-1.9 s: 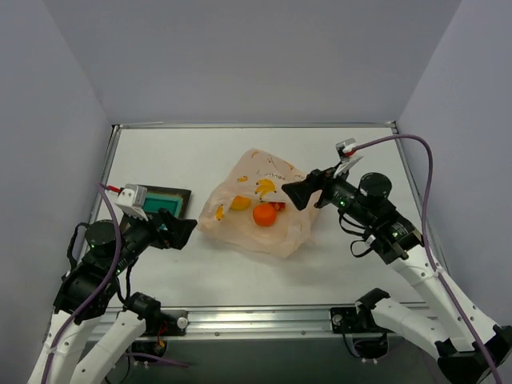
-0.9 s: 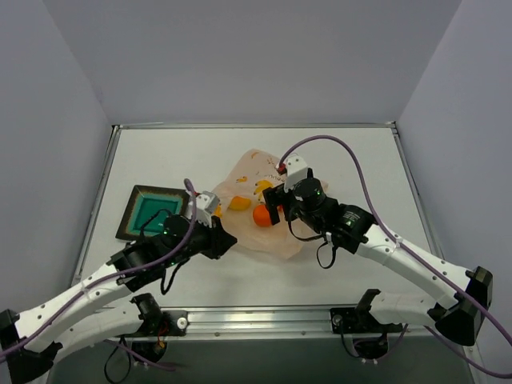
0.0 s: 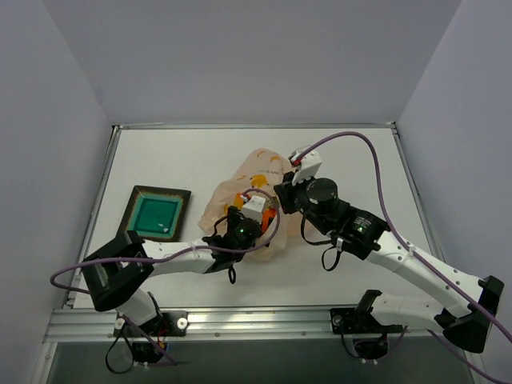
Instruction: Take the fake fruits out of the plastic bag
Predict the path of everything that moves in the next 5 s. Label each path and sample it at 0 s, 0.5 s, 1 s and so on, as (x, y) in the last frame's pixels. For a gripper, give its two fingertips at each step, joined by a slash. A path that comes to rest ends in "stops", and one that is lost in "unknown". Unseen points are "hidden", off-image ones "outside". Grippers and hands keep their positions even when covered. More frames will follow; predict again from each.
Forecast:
translucent plastic bag with banana print: (255, 206) (254, 207) (256, 207) (261, 206) (258, 207) (256, 208) (258, 208) (263, 207) (262, 206) (263, 207) (269, 205)
fake orange: (264, 216) (266, 215) hidden (214, 207) (158, 212) (146, 211) (171, 197) (158, 205) (133, 221) (154, 213) (146, 216)
left gripper: (244, 208)/(273, 216) (253, 207)/(277, 213) (245, 207)/(269, 212) (202, 205)/(229, 210) (150, 208)/(171, 208) (139, 206)/(159, 203) (148, 173)/(172, 192) (200, 206)/(218, 218) (230, 217)/(269, 225) (237, 197)/(275, 199) (260, 186)/(293, 199)
right gripper: (275, 187)/(279, 191) (279, 185)/(283, 189) (285, 185)/(289, 189) (293, 189)/(296, 192) (290, 192)/(293, 195) (286, 193)/(289, 197) (288, 192)/(292, 195) (296, 190)/(300, 193) stops

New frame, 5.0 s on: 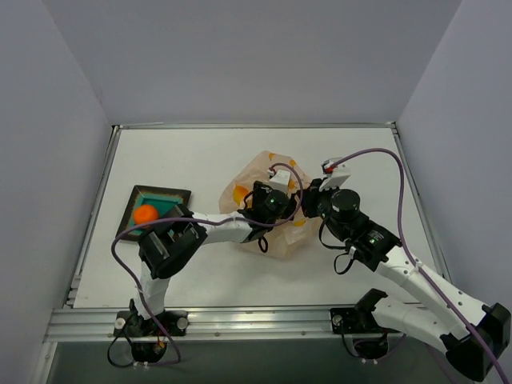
red berry cluster with green leaves: hidden (285, 207) (275, 209) (255, 208) (189, 202) (172, 202) hidden hidden hidden (165, 214) (165, 214)
yellow fake mango: (242, 195) (253, 195) hidden hidden (242, 205) (242, 205) (242, 205) (242, 205) (242, 205) (242, 205) hidden
left gripper: (262, 186)/(294, 199) (272, 195)/(288, 202) (264, 200)/(274, 204) (245, 203)/(251, 205) (178, 202)/(184, 203) (161, 201)/(166, 203) (163, 198)/(170, 200) (159, 199)/(174, 203) (183, 204)/(204, 208) (216, 210)/(243, 212) (230, 201)/(265, 205)

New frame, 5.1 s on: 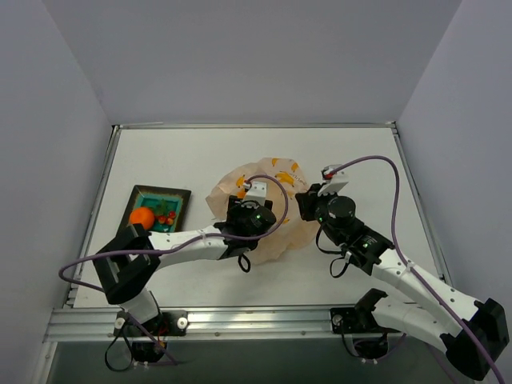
red berry cluster with green leaves: (165, 214) (165, 214) (165, 214) (165, 214) hidden hidden hidden hidden hidden hidden (155, 198)
yellow fake mango: hidden hidden hidden (238, 202) (200, 205) hidden hidden hidden hidden hidden (167, 219)
left gripper: (232, 198)/(270, 202) (233, 198)/(258, 200) (233, 200)/(254, 202) (227, 203)/(246, 206) (192, 212)/(212, 217) (165, 214)/(184, 219) (164, 218)/(184, 223) (163, 214)/(184, 221) (168, 202)/(193, 216) (162, 194)/(186, 208) (137, 205)/(169, 207)
right gripper: (295, 194)/(298, 198) (294, 195)/(298, 198) (294, 197)/(297, 200) (296, 196)/(299, 199) (299, 194)/(302, 198) (300, 194)/(303, 198) (300, 195)/(303, 198) (299, 196)/(302, 199) (299, 197)/(302, 200) (302, 196)/(305, 199) (304, 192)/(316, 207)

